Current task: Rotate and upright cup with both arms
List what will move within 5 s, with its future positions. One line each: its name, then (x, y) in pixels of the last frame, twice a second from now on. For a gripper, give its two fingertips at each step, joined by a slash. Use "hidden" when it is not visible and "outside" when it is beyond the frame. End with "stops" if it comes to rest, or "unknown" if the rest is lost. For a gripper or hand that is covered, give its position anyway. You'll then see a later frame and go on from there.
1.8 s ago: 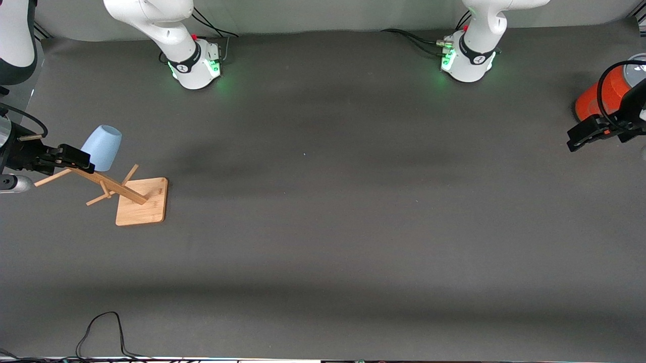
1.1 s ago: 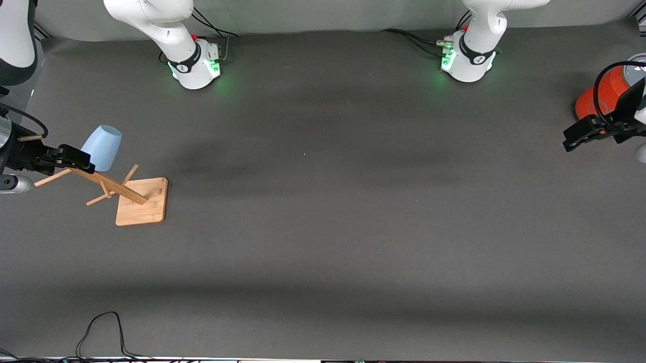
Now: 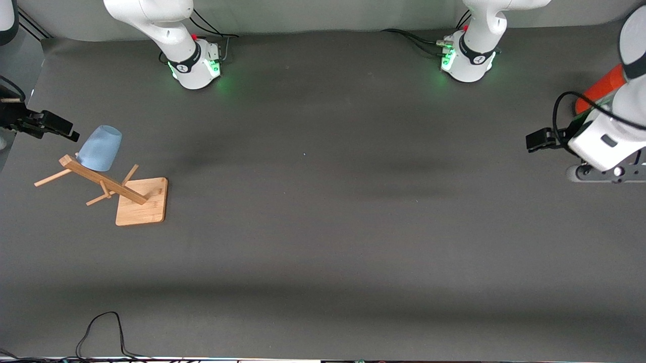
light blue cup: (101, 147) (101, 147) (101, 147) (101, 147) (101, 147) (97, 141) (122, 119) (178, 108) (275, 122) (339, 146) (358, 156)
robot's left gripper: (531, 149)/(575, 148) (523, 167)/(563, 167) (508, 180)/(544, 180) (509, 180)/(545, 181) (509, 179)/(545, 180) (511, 179)/(547, 180) (508, 179)/(544, 180) (506, 178)/(542, 180) (514, 186)/(551, 187) (558, 180)/(600, 178) (550, 178)/(592, 177)
robot's right gripper: (44, 135)/(77, 139) (58, 131)/(81, 147) (81, 144)/(102, 161) (95, 148)/(113, 164) (97, 150)/(113, 164) (93, 144)/(109, 158) (109, 120)/(124, 136) (166, 104)/(181, 122) (266, 118)/(277, 141) (331, 140)/(338, 163) (348, 150)/(352, 171)

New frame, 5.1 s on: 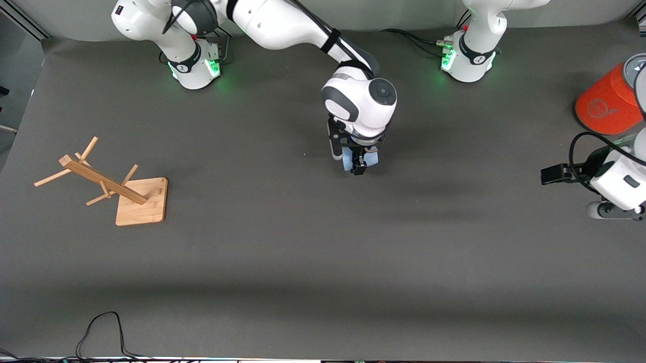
robot's left gripper: (544, 181)/(586, 181) (530, 178)/(570, 179) (526, 174)/(566, 179) (523, 178)/(562, 183) (517, 183)/(555, 188) (492, 182)/(529, 185) (429, 175)/(465, 175) (359, 166)/(389, 165) (333, 162)/(354, 164) (339, 165)/(357, 169) (343, 166)/(358, 171)
robot's right gripper: (349, 152)/(353, 172) (350, 155)/(353, 174) (349, 155)/(353, 177) (350, 155)/(353, 177) (350, 149)/(354, 173) (319, 131)/(329, 159) (235, 143)/(255, 173) (142, 154)/(173, 177) (89, 156)/(123, 170) (59, 163)/(98, 165) (48, 164)/(88, 163)

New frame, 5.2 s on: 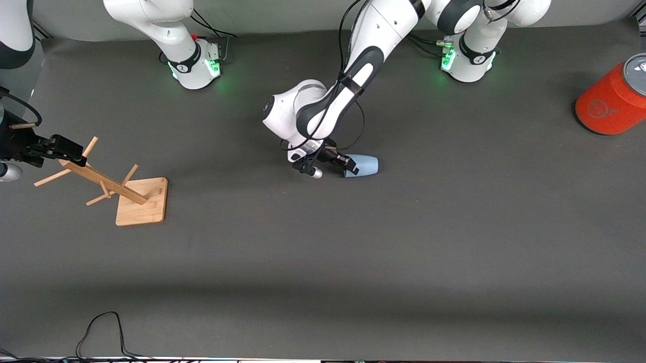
light blue cup: (360, 164) (359, 169) hidden hidden (378, 183) (355, 197) (348, 199) (346, 197) stops
robot's left gripper: (348, 169)/(357, 172) (354, 172)/(356, 173) (376, 186)/(378, 186) (405, 177)/(408, 177) (391, 188)/(394, 188) (361, 199)/(363, 199) (357, 201)/(359, 200) (355, 202)/(357, 201) (345, 204)/(369, 200) (354, 195)/(386, 189) (426, 204)/(465, 199)

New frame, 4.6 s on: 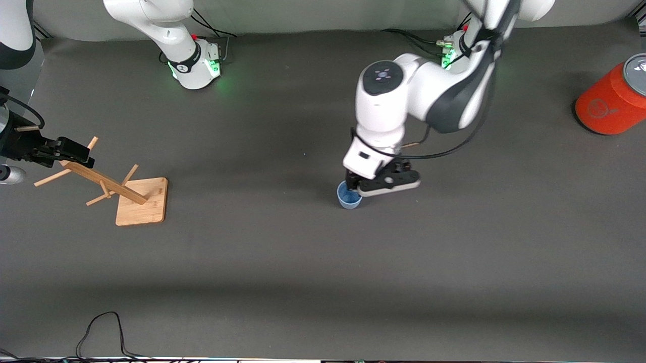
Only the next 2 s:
robot's left gripper: (360, 194)/(394, 188) (451, 203)/(491, 198) (544, 174)/(588, 173) (560, 143)/(605, 140) (555, 145)/(598, 140)

